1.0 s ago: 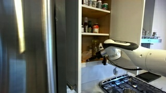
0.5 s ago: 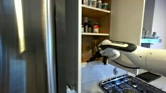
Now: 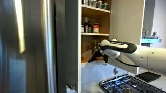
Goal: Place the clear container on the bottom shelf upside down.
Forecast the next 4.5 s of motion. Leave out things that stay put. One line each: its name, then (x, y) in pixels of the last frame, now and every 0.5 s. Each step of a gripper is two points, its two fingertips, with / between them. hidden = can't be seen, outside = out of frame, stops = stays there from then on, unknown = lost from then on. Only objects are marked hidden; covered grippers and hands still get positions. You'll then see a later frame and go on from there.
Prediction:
gripper: (91, 58)/(89, 62) (92, 58)/(89, 62) (95, 56)/(93, 62) (95, 57)/(92, 61) (94, 56)/(92, 61) (96, 54)/(94, 59) (98, 53)/(95, 57) (98, 50)/(95, 53) (99, 46)/(94, 49) (97, 44)/(92, 46)

